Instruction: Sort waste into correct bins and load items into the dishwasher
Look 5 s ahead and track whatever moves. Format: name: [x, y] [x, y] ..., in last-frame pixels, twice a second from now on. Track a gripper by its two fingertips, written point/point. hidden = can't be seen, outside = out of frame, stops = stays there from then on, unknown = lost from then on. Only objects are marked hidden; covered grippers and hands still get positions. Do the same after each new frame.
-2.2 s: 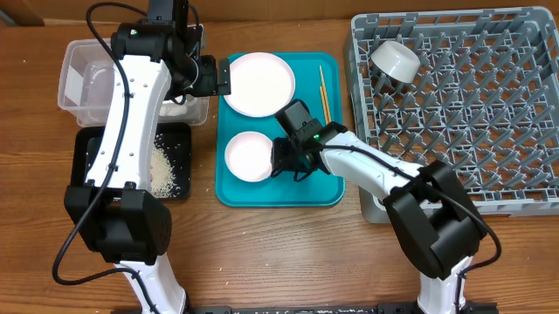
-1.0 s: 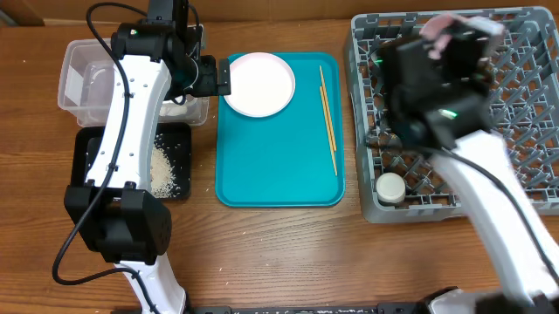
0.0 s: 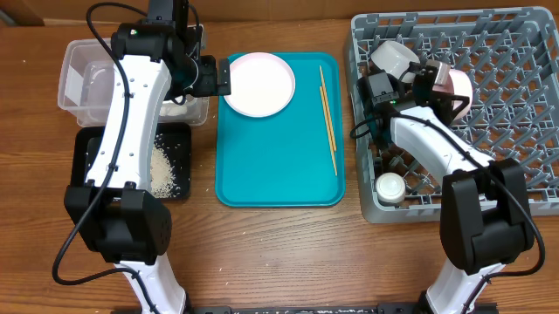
small pink bowl: [453, 93] [441, 94] [424, 107] [411, 118] [405, 122] stops
pink plate: [259, 85] [259, 85] [259, 85] [259, 85] [259, 85] [259, 85] [258, 89] [255, 101] [326, 76] [436, 23] [480, 31]
robot's right gripper: [467, 104]/[467, 104] [455, 107]/[455, 107] [431, 115]/[446, 115] [376, 109]/[411, 105] [287, 65]/[312, 69] [287, 94]/[301, 101] [278, 100]/[290, 106] [290, 115]/[290, 115] [344, 76]/[345, 76] [503, 35]/[503, 35] [508, 47]/[509, 47]

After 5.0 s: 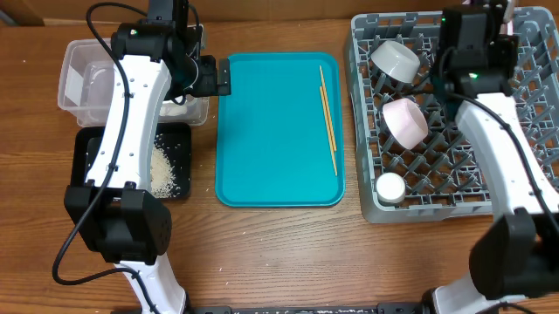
pink plate: [480, 31] [473, 42] [452, 62] stops
robot's right gripper: [508, 47]/[509, 47] [502, 55]/[502, 55] [468, 57]/[511, 60] [462, 24]/[525, 32] [378, 71]/[418, 60] [291, 99]/[328, 94] [305, 112]/[336, 101] [316, 123]/[339, 113] [318, 126]/[335, 119] [325, 131]/[330, 130] [326, 126]/[331, 125]

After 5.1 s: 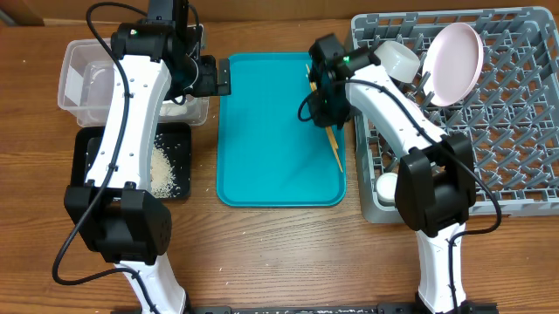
wooden chopstick: [327, 127] [360, 79] [420, 73] [458, 91] [449, 128] [436, 152] stops
wooden chopstick: [321, 106] [362, 54] [430, 51] [472, 72] [467, 119] [457, 152] [456, 159] stops
robot's right gripper: [324, 120]/[329, 119] [369, 73]/[373, 73] [432, 66]/[435, 68] [465, 71]/[469, 73] [471, 132]/[473, 135] [459, 124]/[482, 150] [460, 68]/[506, 102] [472, 111]/[533, 124] [476, 141]/[545, 145] [422, 166]/[472, 165] [412, 176]/[460, 173]

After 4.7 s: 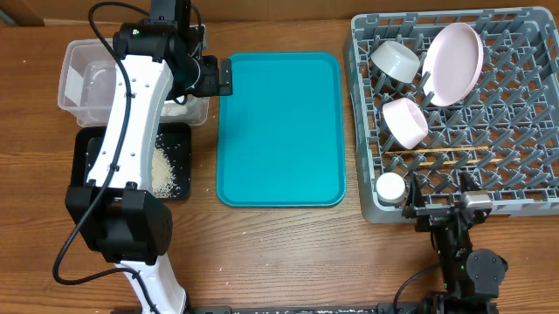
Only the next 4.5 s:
robot's left gripper: [187, 93]/[229, 88] [187, 93]/[229, 88] [185, 91]/[228, 87] [154, 48]/[208, 52] [147, 147]/[197, 148] [156, 181]/[203, 184] stops

